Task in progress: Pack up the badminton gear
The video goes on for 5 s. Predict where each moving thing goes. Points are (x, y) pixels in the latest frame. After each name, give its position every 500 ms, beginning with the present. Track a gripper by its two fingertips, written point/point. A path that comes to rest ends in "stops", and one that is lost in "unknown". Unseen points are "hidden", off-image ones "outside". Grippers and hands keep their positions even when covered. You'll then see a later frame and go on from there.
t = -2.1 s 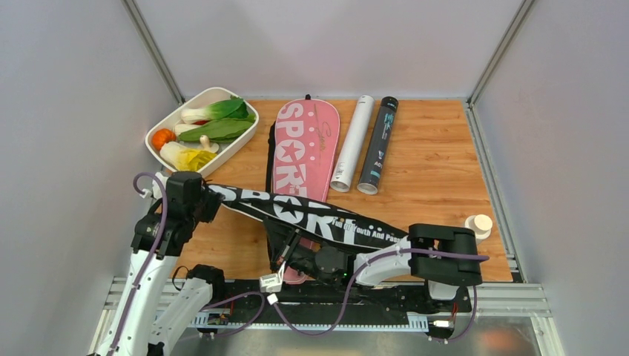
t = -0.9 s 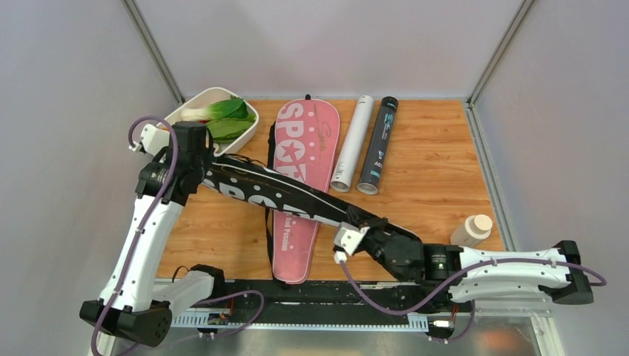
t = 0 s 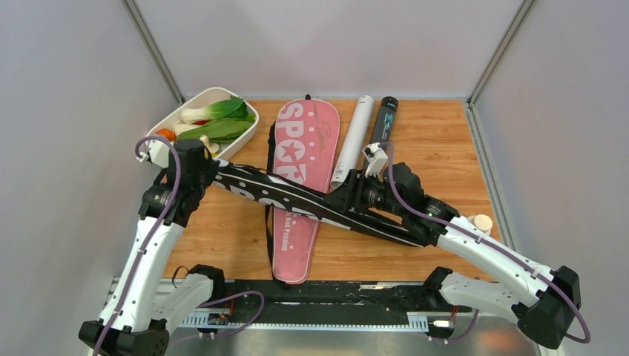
black racket bag: (302, 202) (304, 202) (305, 203) (306, 203) (306, 204) (306, 204) (305, 196) (303, 184) (302, 179) (302, 182) (302, 185)
robot's left gripper: (211, 161)/(211, 161) (214, 162)/(214, 162) (215, 164)/(215, 164) (215, 165)/(215, 165) (216, 165)/(216, 165) (217, 164)/(217, 164) (219, 158)/(219, 158) (218, 130)/(218, 130) (221, 139)/(221, 139) (220, 145)/(220, 145) (222, 152)/(222, 152)
robot's right gripper: (324, 198)/(335, 196) (317, 206)/(327, 204) (318, 210)/(320, 209) (318, 209)/(319, 209) (317, 209)/(319, 208) (319, 209)/(321, 209) (325, 205)/(325, 205) (348, 203)/(350, 203) (321, 206)/(332, 207) (312, 198)/(323, 202) (314, 192)/(322, 195)

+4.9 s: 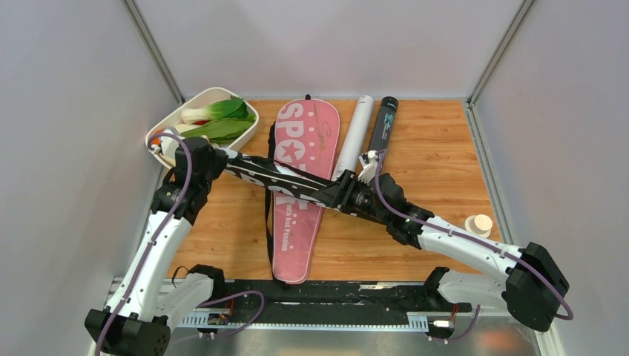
black racket bag: (302, 185) (301, 185) (293, 176) (285, 162) (285, 159) (288, 162) (294, 165) (293, 131) (293, 142) (296, 162) (298, 175)
robot's left gripper: (222, 152)/(222, 152) (221, 152)/(221, 152) (218, 145)/(218, 145) (189, 112)/(189, 112) (190, 112)/(190, 112) (198, 114)/(198, 114) (206, 118)/(206, 118) (208, 89)/(223, 80) (210, 109)/(225, 103) (218, 134)/(233, 127) (231, 142)/(246, 139)
robot's right gripper: (314, 193)/(322, 196) (320, 191)/(323, 192) (340, 201)/(340, 201) (390, 205)/(390, 205) (395, 202)/(398, 204) (326, 168)/(349, 154) (288, 164)/(289, 163) (299, 133)/(300, 133) (299, 143)/(300, 144) (294, 141)/(309, 156) (331, 148)/(357, 155)

